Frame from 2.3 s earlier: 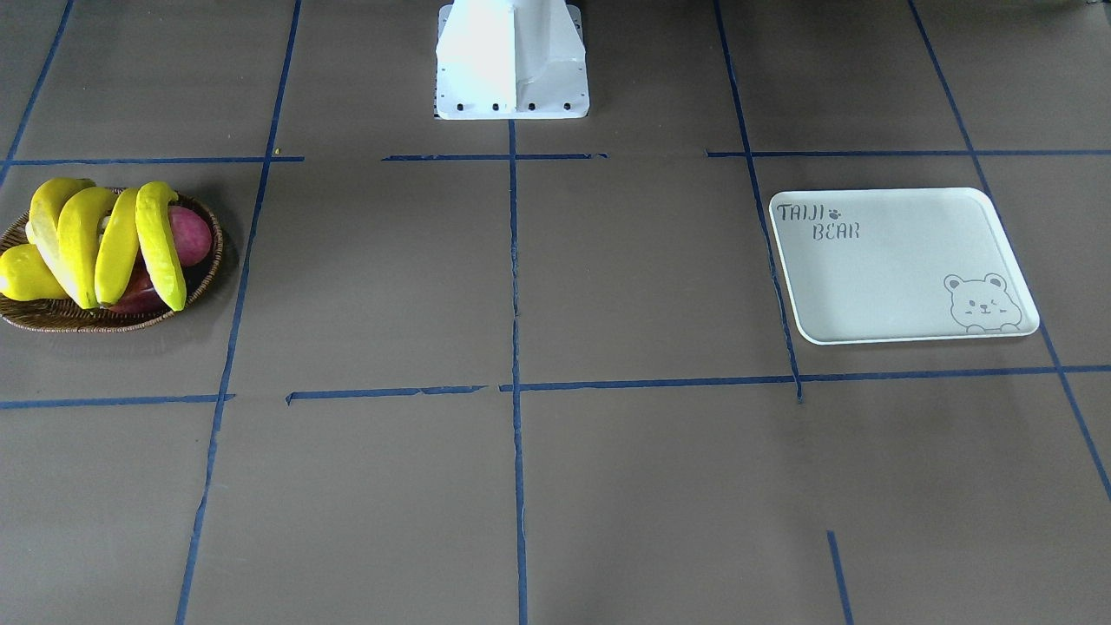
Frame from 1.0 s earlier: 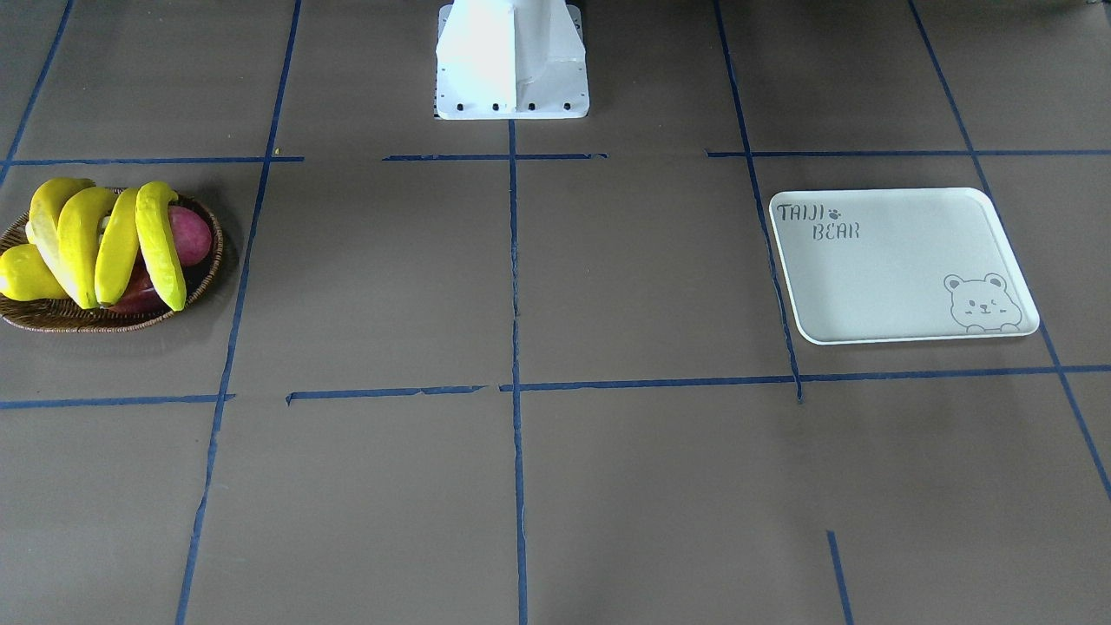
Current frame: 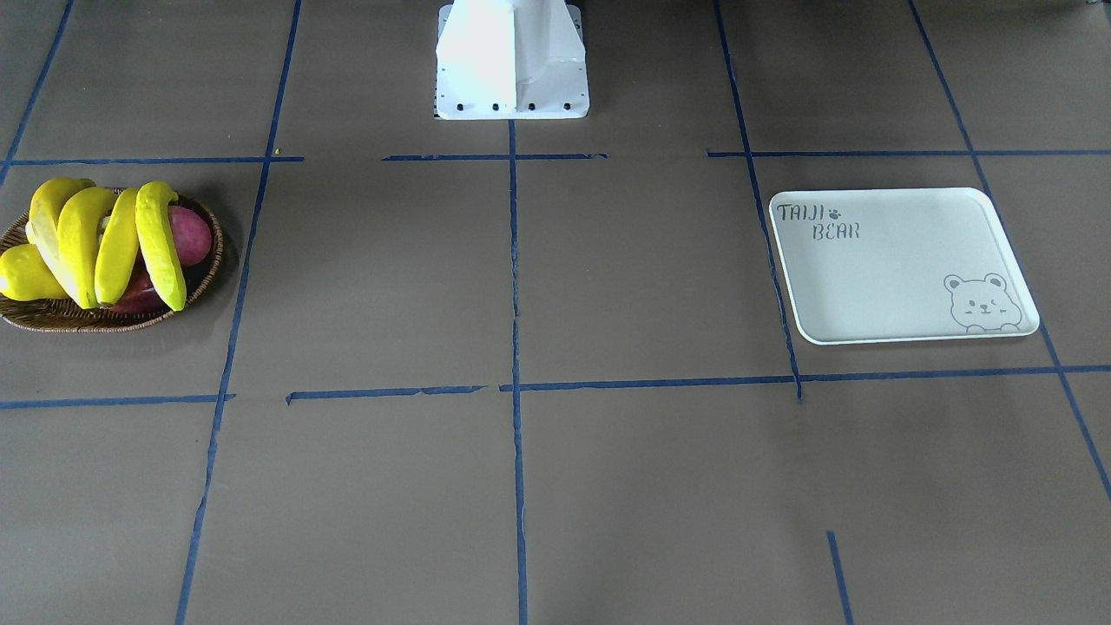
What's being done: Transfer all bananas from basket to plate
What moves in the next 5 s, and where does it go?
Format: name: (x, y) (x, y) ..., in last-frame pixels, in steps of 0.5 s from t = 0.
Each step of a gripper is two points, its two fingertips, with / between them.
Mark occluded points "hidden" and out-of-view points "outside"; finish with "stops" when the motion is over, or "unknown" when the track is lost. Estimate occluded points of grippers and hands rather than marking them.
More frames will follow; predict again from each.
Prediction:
yellow banana: (158, 243) (158, 243) (158, 243) (158, 243) (158, 243) (158, 243) (156, 241) (152, 237) (162, 233) (269, 219) (377, 205)
robot's left gripper: outside outside outside outside outside outside outside outside outside outside (1049, 242)/(1002, 244)
robot's right gripper: outside outside (20, 218)/outside (150, 182)/(80, 193) (192, 193)/(126, 204) (182, 202)/(118, 208) (169, 208)/(132, 212) (170, 208)/(146, 211) (159, 195)/(134, 199) (212, 182)/(187, 190) (372, 176)/(348, 183)

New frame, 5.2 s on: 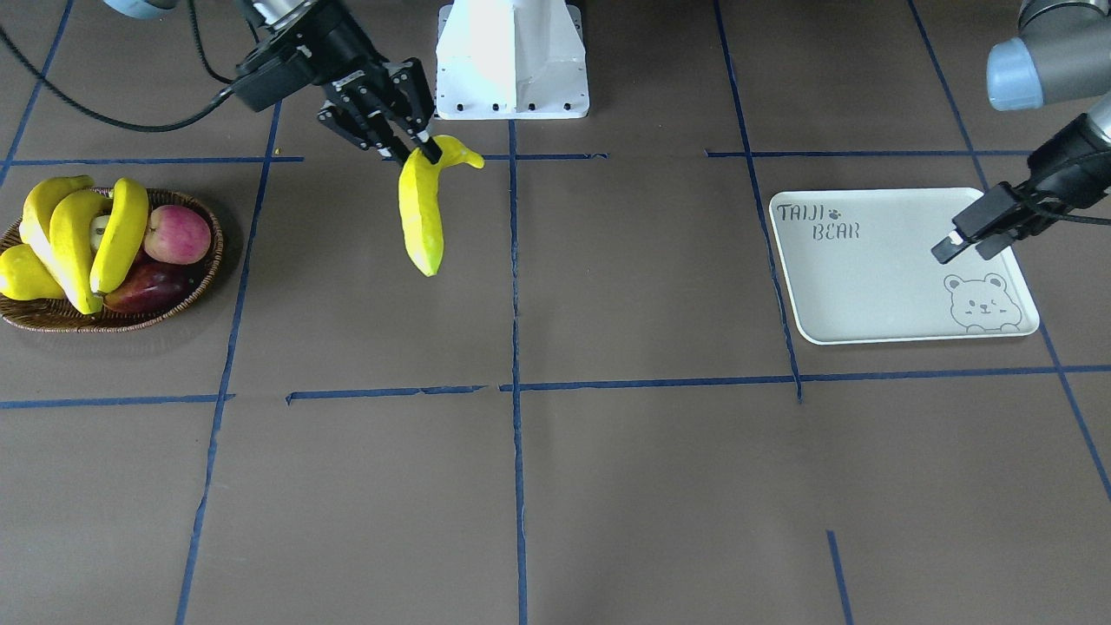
yellow banana: (422, 200) (474, 176) (524, 153) (528, 150) (531, 148) (530, 148) (586, 162) (741, 201) (896, 240) (942, 255) (966, 264)
robot's left gripper: (982, 255)/(941, 258) (800, 237)/(763, 238) (652, 178)/(603, 162) (564, 164)/(510, 141) (538, 166)/(493, 147) (527, 172)/(507, 165) (534, 177)/(514, 171) (644, 244)/(625, 245) (893, 273)/(876, 279) (985, 275)/(970, 282) (991, 276)/(975, 284)
robot's right gripper: (434, 160)/(412, 169) (520, 112)/(501, 125) (534, 113)/(514, 126) (541, 109)/(521, 122) (543, 107)/(523, 120) (548, 99)/(521, 118) (554, 74)/(504, 112) (504, 88)/(448, 121) (411, 148)/(344, 167) (381, 171)/(311, 187) (373, 178)/(303, 193)

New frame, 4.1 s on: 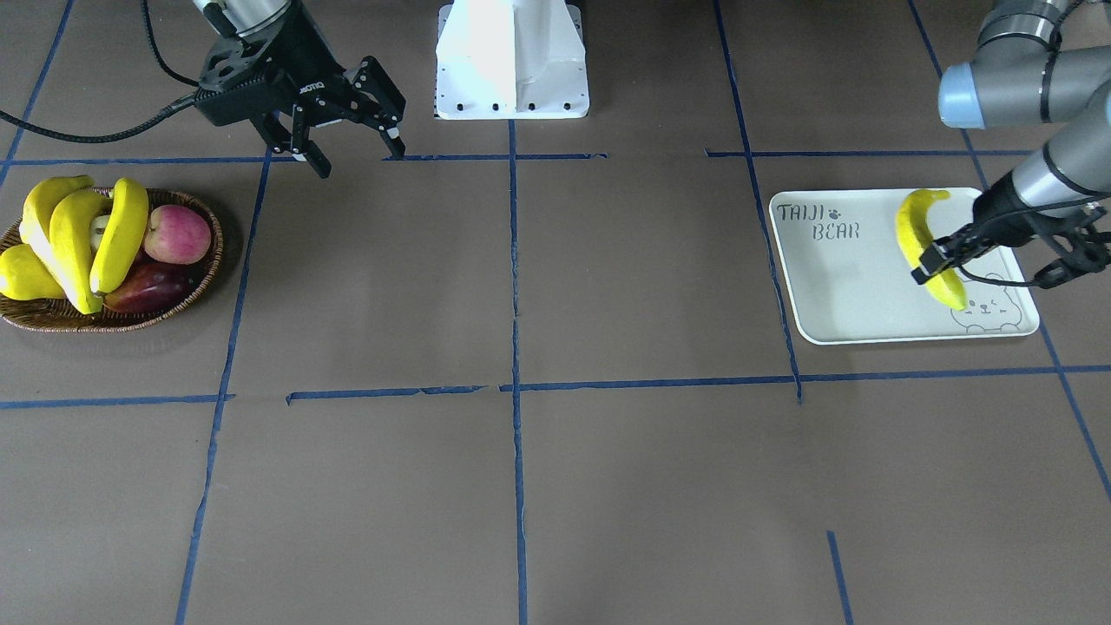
yellow banana: (922, 246) (946, 256) (970, 266) (983, 271) stops
robot's left gripper: (926, 274)/(910, 280) (987, 275)/(972, 283) (994, 275)/(973, 285) (1005, 275)/(962, 292) (984, 275)/(942, 290) (944, 268)/(904, 283) (937, 268)/(897, 282) (935, 267)/(895, 281) stops
robot's right gripper: (401, 155)/(333, 172) (379, 173)/(310, 188) (372, 179)/(301, 194) (315, 197)/(243, 209) (186, 208)/(109, 222) (133, 211)/(57, 218) (143, 212)/(72, 216) (171, 195)/(103, 202) (173, 196)/(108, 203) (164, 201)/(105, 206) (153, 204)/(120, 207)

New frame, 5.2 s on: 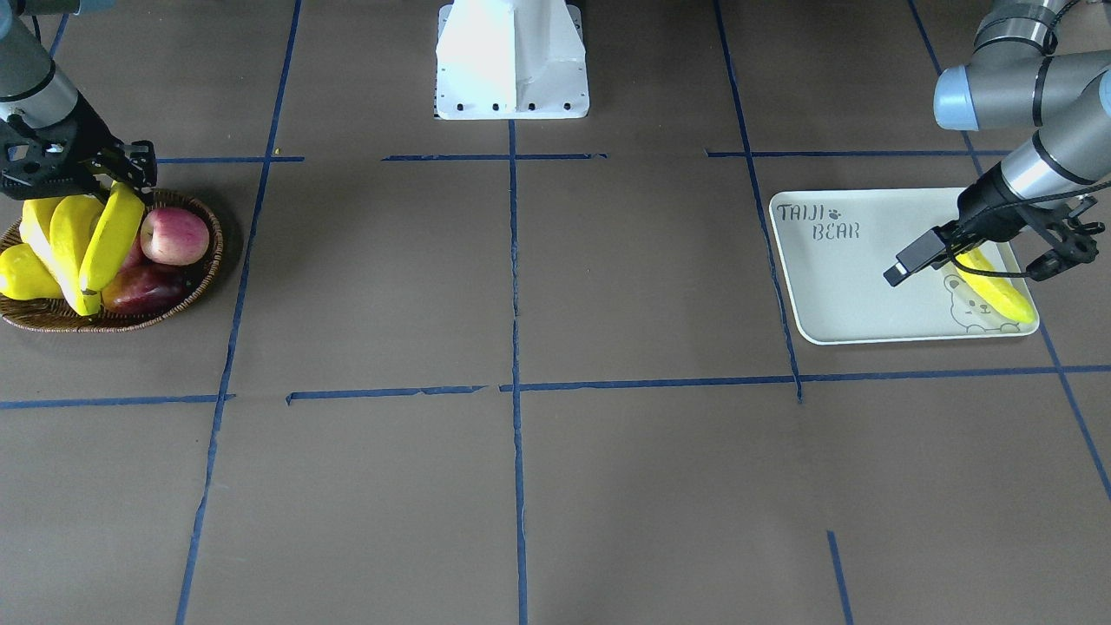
yellow banana: (113, 238) (229, 205) (346, 173) (463, 140) (500, 119) (530, 99) (540, 91) (541, 88) (540, 85) (556, 96) (629, 147)
robot's left gripper: (928, 267)/(888, 281) (920, 269)/(880, 282) (863, 266)/(822, 273) (739, 235)/(698, 229) (621, 183)/(573, 166) (561, 137)/(510, 112) (550, 128)/(499, 100) (551, 120)/(500, 92) (535, 109)/(506, 94) (532, 108)/(510, 99) (544, 122)/(524, 114)
robot's right gripper: (152, 201)/(118, 205) (198, 183)/(165, 191) (346, 173)/(323, 187) (495, 98)/(477, 120) (561, 52)/(543, 77) (572, 39)/(554, 66) (574, 35)/(556, 62) (574, 33)/(557, 61) (574, 33)/(557, 61) (582, 19)/(560, 57) (581, 2)/(547, 62)

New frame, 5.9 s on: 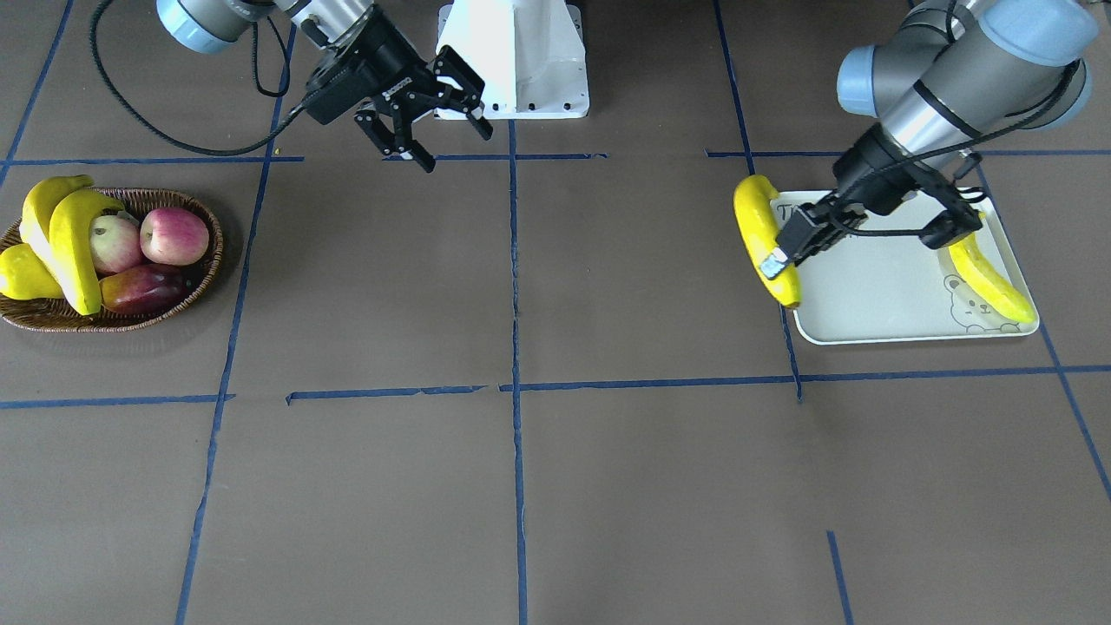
yellow banana: (762, 240) (820, 248) (878, 257) (925, 264) stops
robot's left gripper: (779, 272)/(766, 275) (909, 277)/(893, 282) (942, 281)/(926, 288) (960, 274)/(925, 286) (956, 251)/(909, 262) (926, 225)/(877, 235) (887, 217)/(839, 228) stops
robot's right gripper: (488, 138)/(434, 169) (362, 213)/(295, 227) (306, 231)/(237, 241) (288, 236)/(218, 245) (224, 243)/(153, 251) (118, 212)/(46, 222) (27, 162)/outside (16, 176)/outside (46, 188)/outside (59, 189)/(6, 205) (60, 191)/(13, 205)

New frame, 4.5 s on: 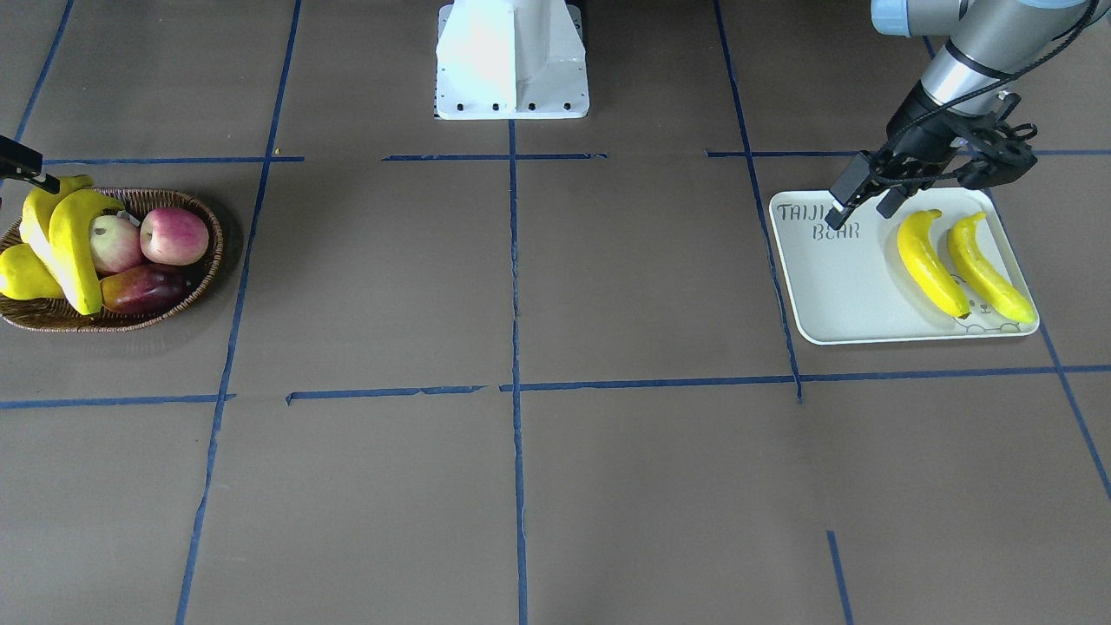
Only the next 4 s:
yellow banana: (43, 229) (45, 232) (46, 235) (62, 246) (95, 268) (127, 290) (196, 291) (327, 256) (459, 221)
yellow banana: (73, 248) (78, 247) (84, 246) (88, 246) stops
robot's left gripper: (879, 217)/(832, 227) (878, 216)/(831, 226) (878, 217)/(831, 227) (879, 218)/(831, 229) (876, 219)/(829, 229) (863, 221)/(815, 229) (771, 210)/(728, 218) (644, 172)/(600, 177) (587, 185)/(540, 194)
robot's right gripper: (59, 189)/(6, 205) (60, 191)/(13, 205) (57, 198)/(35, 205) (55, 195)/(33, 204) outside outside (259, 235)/(236, 246) (455, 186)/(431, 200) (513, 155)/(490, 171)

